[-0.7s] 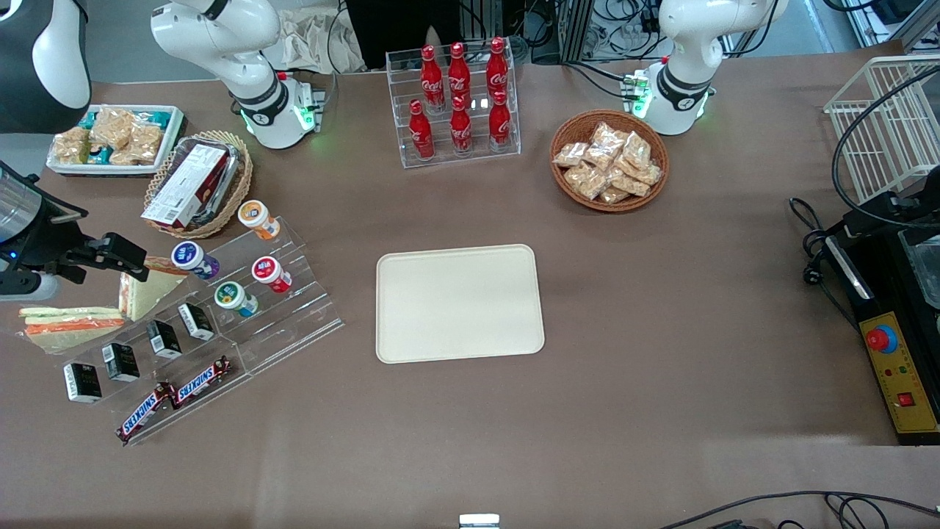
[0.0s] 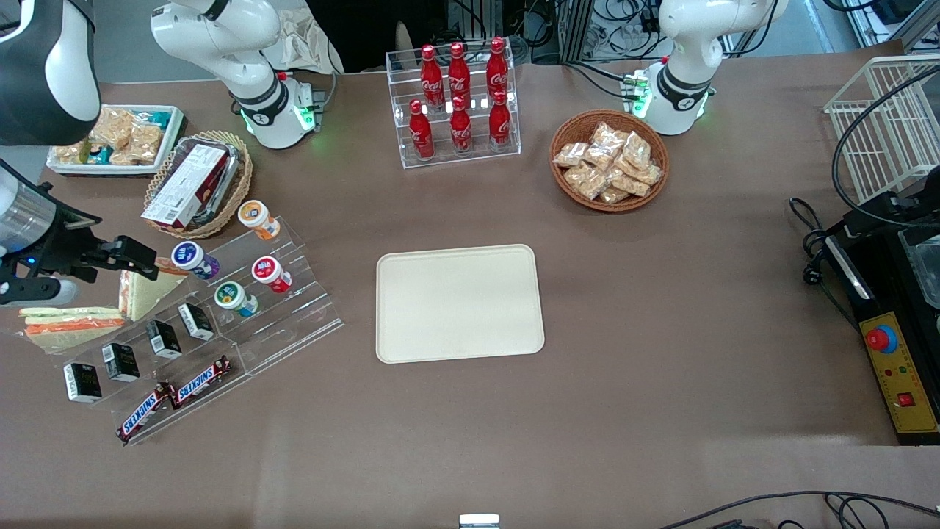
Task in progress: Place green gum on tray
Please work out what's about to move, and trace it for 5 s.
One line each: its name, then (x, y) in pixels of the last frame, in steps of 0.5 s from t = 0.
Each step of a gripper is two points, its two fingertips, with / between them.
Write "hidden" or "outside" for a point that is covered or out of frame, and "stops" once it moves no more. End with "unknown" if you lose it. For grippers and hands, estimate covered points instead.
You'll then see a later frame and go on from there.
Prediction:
green-lidded gum bottle: (235, 298) (235, 298) (235, 298) (235, 298) (235, 298) (235, 298) (225, 299) (209, 299) (167, 286) (235, 262) (344, 265)
gripper: (99, 277)/(155, 274) (134, 290)/(185, 286) (179, 292)/(223, 288) (196, 293)/(238, 290) (208, 296)/(249, 293) (213, 295)/(251, 292) (222, 295)/(247, 294) (213, 299)/(239, 298) (146, 278)/(179, 276) (209, 250)/(242, 253) (337, 247)/(366, 255)

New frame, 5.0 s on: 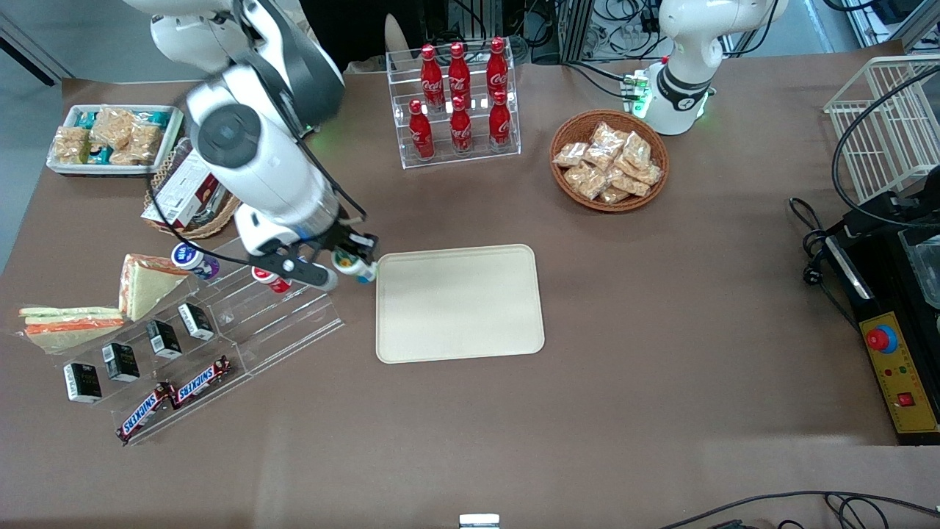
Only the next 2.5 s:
green-lidded gum bottle: (354, 266) (401, 275) (405, 266) stops
gripper: (343, 251)/(371, 259) (392, 266)/(414, 273) (396, 258)/(417, 265) (388, 256)/(422, 268) (375, 255)/(411, 269) (317, 221)/(365, 234)

